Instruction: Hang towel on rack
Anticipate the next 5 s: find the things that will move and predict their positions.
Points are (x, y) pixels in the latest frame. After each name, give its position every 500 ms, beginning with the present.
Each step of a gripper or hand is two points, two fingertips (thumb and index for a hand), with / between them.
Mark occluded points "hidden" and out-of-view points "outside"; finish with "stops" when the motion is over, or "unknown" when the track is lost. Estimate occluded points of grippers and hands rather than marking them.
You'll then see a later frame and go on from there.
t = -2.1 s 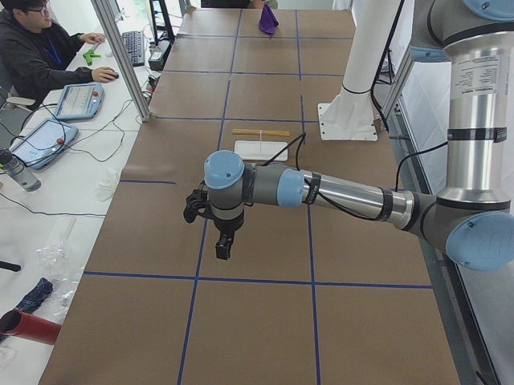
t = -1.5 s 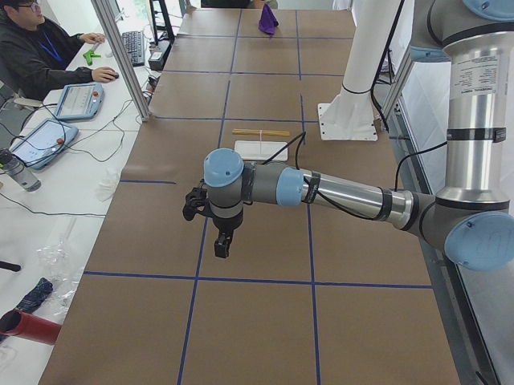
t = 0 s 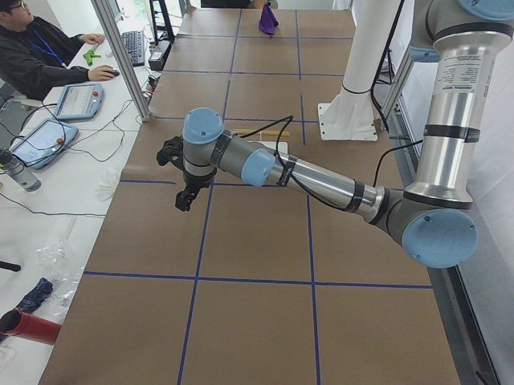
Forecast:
purple towel: (267, 21) (267, 21) (266, 20) (262, 16) (259, 13) (249, 17) (239, 23) hidden hidden hidden hidden
green-handled stick tool: (92, 55) (91, 55) (91, 55) (91, 55) (91, 55) (91, 55) (91, 55) (85, 50) (73, 41) (61, 32) (32, 43)
hand on the left: (96, 44)/(102, 43) (96, 44)/(102, 43) (96, 44)/(102, 43) (96, 44)/(102, 43) (96, 44)/(102, 43) (96, 44)/(102, 43) (96, 44)/(102, 43) (89, 40)/(95, 39) (77, 33)/(82, 30) (64, 26)/(68, 21) (29, 23)/(32, 23)
hand on the right: (108, 69)/(116, 72) (108, 69)/(116, 73) (108, 70)/(116, 73) (108, 70)/(116, 73) (108, 71)/(116, 73) (108, 70)/(116, 73) (108, 70)/(116, 73) (99, 64)/(107, 69) (82, 54)/(90, 60) (66, 44)/(74, 52) (34, 43)/(39, 53)
robot's left gripper: (187, 208)/(205, 187) (186, 206)/(205, 186) (186, 206)/(205, 185) (186, 206)/(205, 185) (186, 205)/(205, 184) (187, 189)/(200, 166) (194, 148)/(203, 127) (222, 114)/(222, 93) (239, 94)/(234, 74) (244, 84)/(235, 66) (251, 80)/(241, 62)
robot's right gripper: (269, 5)/outside (265, 9)/(260, 3) (265, 9)/(261, 5) (267, 8)/(267, 8) (260, 1)/(260, 0) outside (236, 4)/(236, 4) (232, 14)/(232, 14) (234, 24)/(234, 23) (237, 32)/(237, 32) (241, 39)/(241, 39)

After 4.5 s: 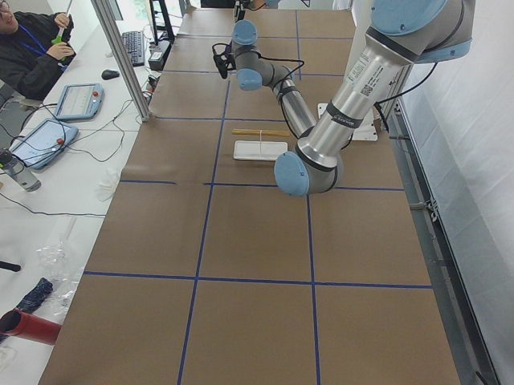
purple towel: hidden hidden (251, 58) (251, 58) (252, 58) (252, 58) (252, 58) (252, 58) (252, 58) (247, 72) (241, 95)
green-handled stick tool: (61, 32) (32, 43) (13, 50) hidden hidden hidden hidden hidden hidden hidden hidden
hand on the left: (64, 26)/(68, 21) (29, 23)/(32, 23) (4, 22)/(7, 25) (2, 22)/(4, 25) (0, 22)/(2, 25) outside outside outside outside outside outside
hand on the right: (66, 44)/(74, 52) (34, 43)/(39, 53) (11, 42)/(15, 53) outside outside outside outside outside outside outside outside
robot's left gripper: (244, 84)/(235, 66) (251, 80)/(241, 62) (253, 79)/(242, 63) (254, 79)/(241, 65) (253, 77)/(237, 64) (252, 76)/(235, 64) (249, 75)/(237, 67) (246, 74)/(239, 69) (244, 72)/(241, 70) (242, 71)/(242, 71) (240, 70)/(240, 70)
robot's right gripper: (237, 32)/(237, 32) (241, 39)/(241, 39) (247, 44)/(246, 44) (249, 41)/(249, 41) (249, 38)/(249, 38) (248, 36)/(248, 36) (250, 34)/(250, 34) stops

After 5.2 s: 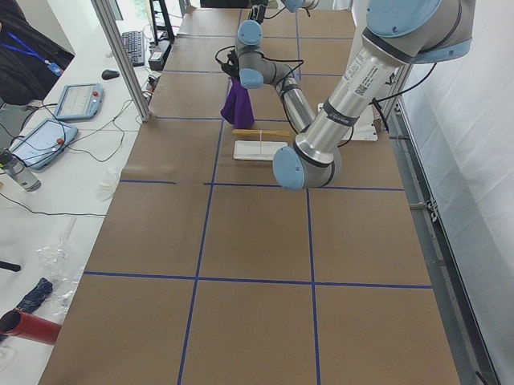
purple towel: (238, 105) (243, 107) (247, 112) (249, 119) (249, 126) (250, 132) (250, 138) stops
robot's left gripper: (239, 70)/(239, 70) (242, 73)/(242, 73) (245, 80)/(245, 80) (246, 105)/(246, 105) (247, 134)/(247, 134) (248, 155)/(248, 155) (247, 170)/(244, 161) (243, 202)/(247, 181) (228, 243)/(239, 221) (233, 271)/(242, 245) (238, 270)/(244, 243)
robot's right gripper: (253, 34)/(248, 36) (246, 42)/(244, 40) (234, 43)/(232, 37) (227, 31)/(223, 23) (224, 19)/(218, 13) (228, 12)/(222, 6) (234, 9)/(230, 3) (243, 5)/outside (247, 4)/outside stops

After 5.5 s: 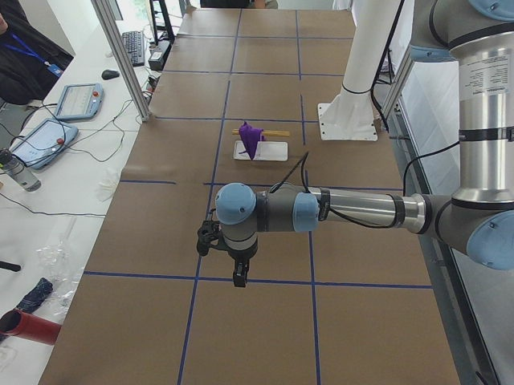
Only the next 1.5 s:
robot's left gripper: (243, 281)/(248, 251) (242, 277)/(247, 247) (240, 273)/(246, 244) (239, 271)/(245, 242)

